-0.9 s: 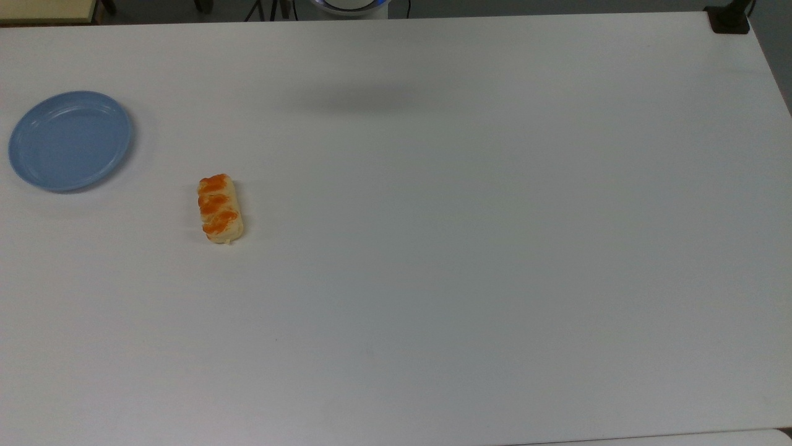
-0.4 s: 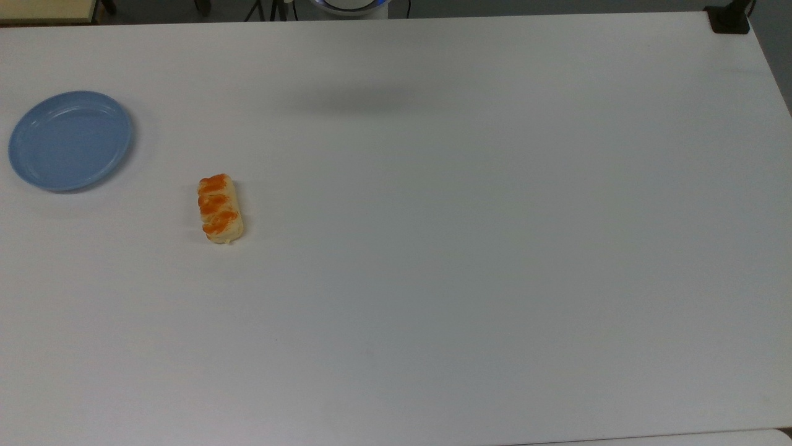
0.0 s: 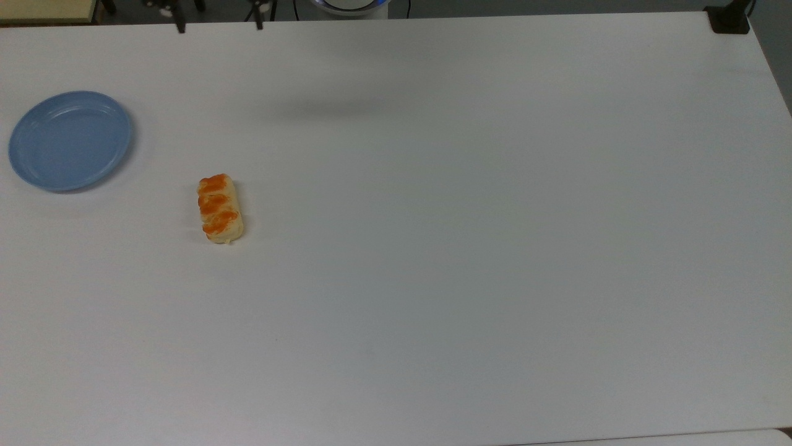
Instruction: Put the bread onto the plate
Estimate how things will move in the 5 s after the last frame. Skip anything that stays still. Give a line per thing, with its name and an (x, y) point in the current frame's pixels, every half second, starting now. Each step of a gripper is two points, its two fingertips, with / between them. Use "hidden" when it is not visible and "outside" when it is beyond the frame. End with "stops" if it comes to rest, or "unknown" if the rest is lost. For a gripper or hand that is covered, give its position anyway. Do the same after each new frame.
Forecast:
toasted bread: (220, 208) (220, 208) (220, 208) (220, 208) (204, 200) (120, 148) (77, 139) (59, 136) stops
gripper: (186, 26)/(256, 22) (155, 115)/(221, 114) (170, 193)/(229, 194) (192, 204)/(244, 205) (204, 205)/(223, 206) (111, 146)/(132, 147) (59, 130)/(80, 132) (46, 134)/(73, 138) (11, 114)/(67, 124) (50, 81)/(106, 98) (146, 42)/(203, 64)

